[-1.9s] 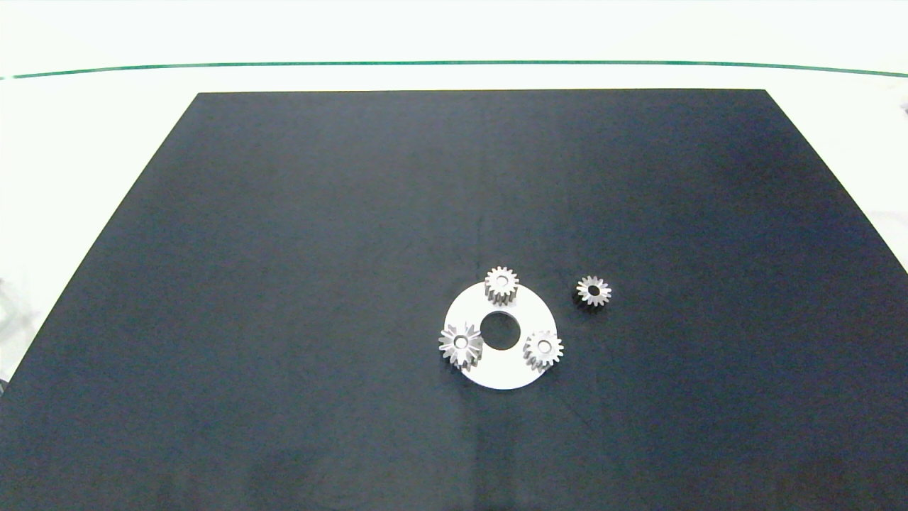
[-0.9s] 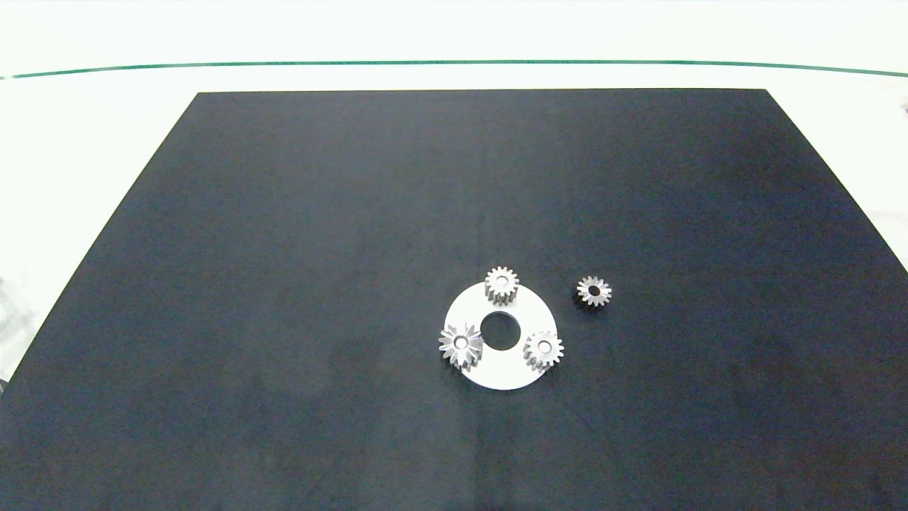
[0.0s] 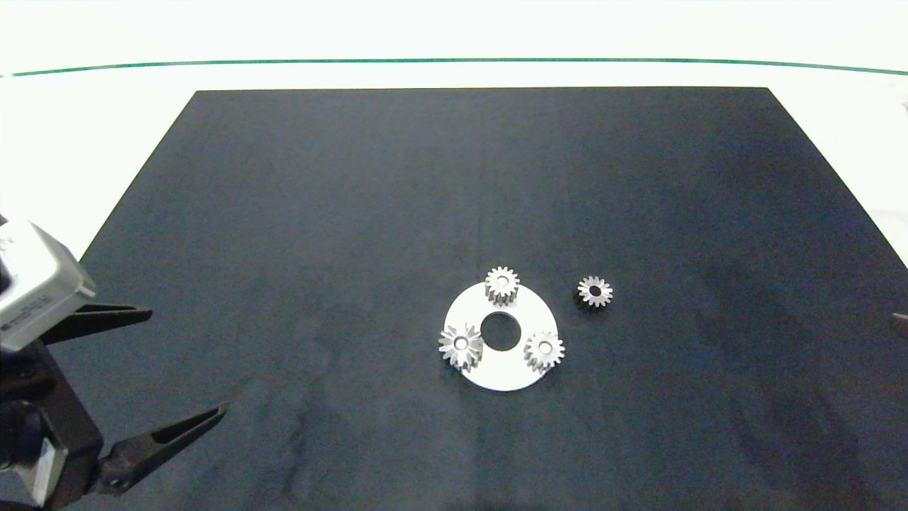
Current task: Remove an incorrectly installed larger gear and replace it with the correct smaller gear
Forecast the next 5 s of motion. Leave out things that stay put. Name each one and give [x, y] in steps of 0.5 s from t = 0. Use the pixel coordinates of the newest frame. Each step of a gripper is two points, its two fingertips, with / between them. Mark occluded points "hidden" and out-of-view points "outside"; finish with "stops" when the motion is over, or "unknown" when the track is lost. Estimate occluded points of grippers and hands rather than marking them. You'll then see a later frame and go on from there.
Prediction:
robot's left gripper: [136, 313]/[213, 399] [229, 296]/[285, 390] [297, 293]/[344, 383] [368, 290]/[410, 377] [406, 296]/[446, 379] [423, 303]/[462, 382] [440, 307]/[478, 384] [438, 302]/[476, 379] [446, 308]/[480, 372] [449, 315]/[475, 366] [449, 323]/[470, 365]
robot's right gripper: [903, 315]/outside [896, 312]/outside [891, 314]/outside [891, 316]/outside [889, 318]/outside [887, 320]/outside stops

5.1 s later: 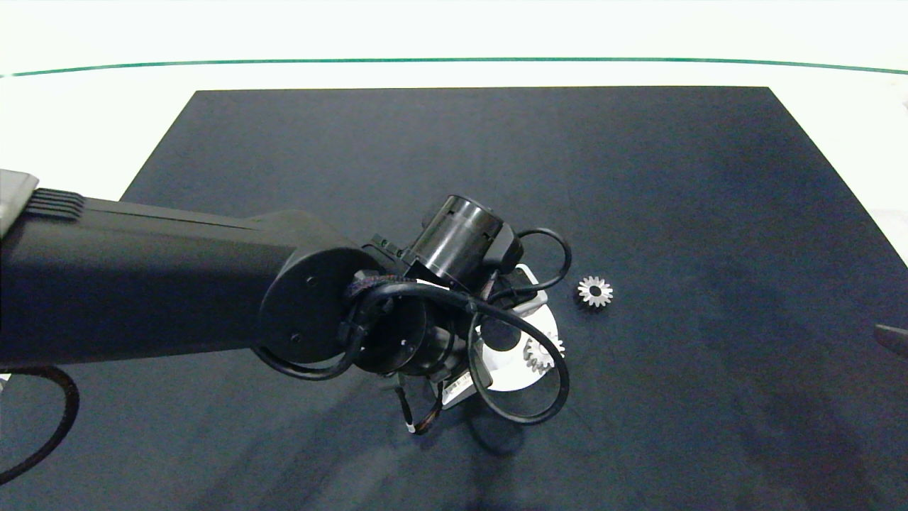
robot's left gripper: [449, 325]/[469, 364] [454, 333]/[468, 361] [452, 340]/[463, 364] [454, 336]/[466, 360] [451, 340]/[463, 364] [455, 342]/[467, 367] [447, 317]/[485, 395] [454, 315]/[493, 392] [454, 319]/[489, 388] [456, 325]/[485, 382] [459, 332]/[481, 377]

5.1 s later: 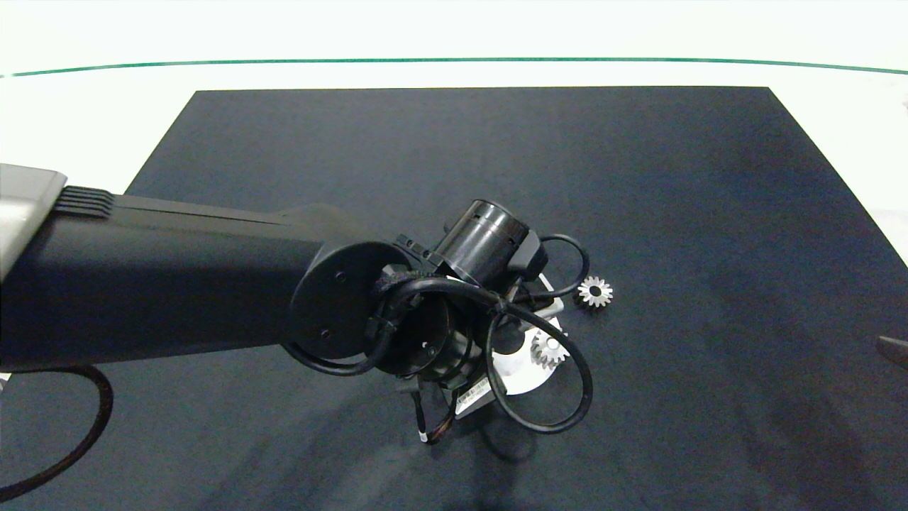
robot's left gripper: [459, 333]/[480, 376] [460, 340]/[476, 371] [459, 347]/[471, 372] [460, 349]/[472, 375] [468, 345]/[480, 371] [449, 316]/[463, 342] [353, 272]/[369, 292] [295, 274]/[313, 292] [285, 286]/[302, 302] [271, 281]/[320, 328] [265, 284]/[318, 333]
robot's right gripper: [888, 338]/outside [889, 338]/outside [889, 339]/outside [889, 339]/outside [896, 339]/outside [905, 339]/outside outside [904, 351]/outside [907, 352]/outside [907, 355]/outside [906, 361]/outside

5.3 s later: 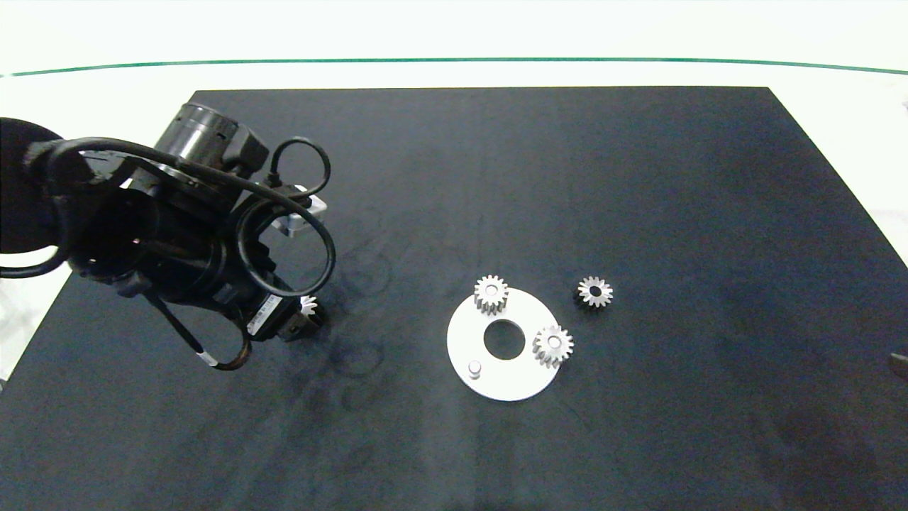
robot's left gripper: [251, 271]/[307, 323] [172, 236]/[249, 299] [33, 225]/[144, 289] outside/[69, 299] outside/[66, 372] outside/[58, 376] outside/[51, 376] outside/[40, 387] outside/[33, 396] outside/[38, 413] outside/[39, 423]
robot's right gripper: [901, 356]/outside [852, 293]/outside [743, 292]/[817, 268] [672, 296]/[733, 262] [607, 295]/[662, 256] [577, 296]/[632, 256] [574, 304]/[625, 266] [576, 297]/[619, 266] [578, 296]/[612, 271] [581, 297]/[607, 277] [584, 295]/[601, 282]

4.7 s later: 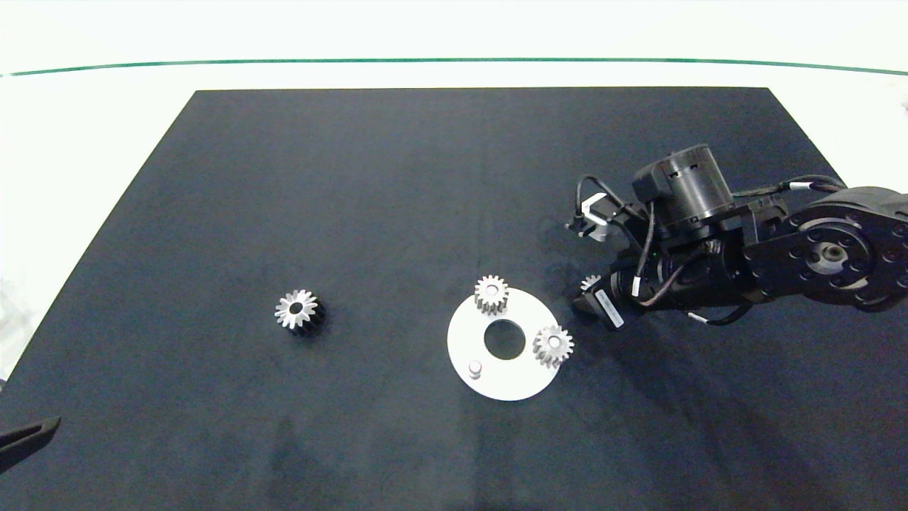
small silver gear: [596, 291] [596, 291] [597, 292] [581, 292] [565, 291] [534, 305] [502, 335] [489, 356] [484, 361] [478, 363] [474, 369]
robot's left gripper: outside/[39, 416] outside/[37, 426] outside/[41, 436] outside/[39, 440] outside/[23, 439] outside/[11, 446] outside/[8, 453] outside/[7, 458] outside/[12, 474] outside/[11, 486] outside/[10, 501]
robot's right gripper: [582, 296]/[605, 279] [585, 295]/[600, 284] [591, 297]/[604, 286] [585, 285]/[598, 273] [560, 296]/[573, 280] [518, 309]/[531, 291] [489, 343]/[500, 323] [478, 369]/[489, 348] [475, 369]/[486, 349] [466, 370]/[477, 351] [455, 388]/[478, 345]

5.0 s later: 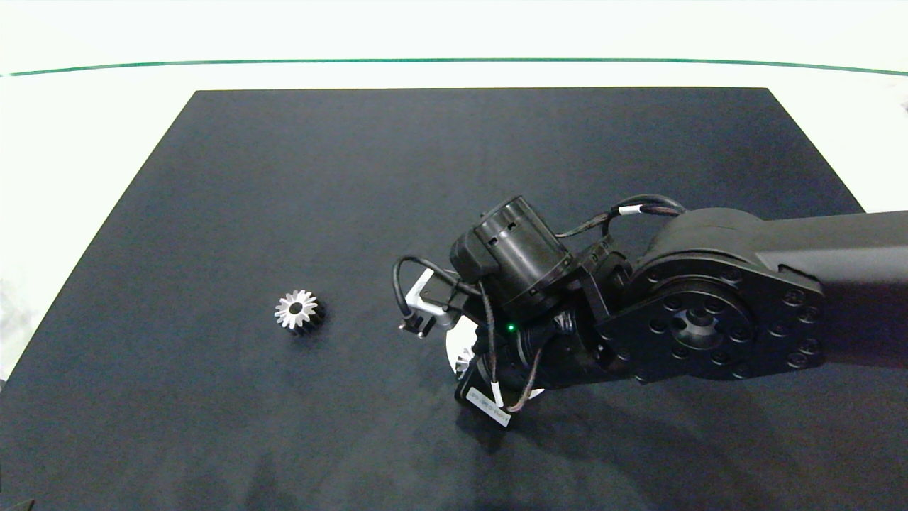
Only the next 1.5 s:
robot's left gripper: outside/[10, 501] outside/[8, 501] outside outside
robot's right gripper: [455, 388]/[478, 345] [447, 407]/[488, 330] [469, 392]/[519, 310] [592, 297]/[668, 235]

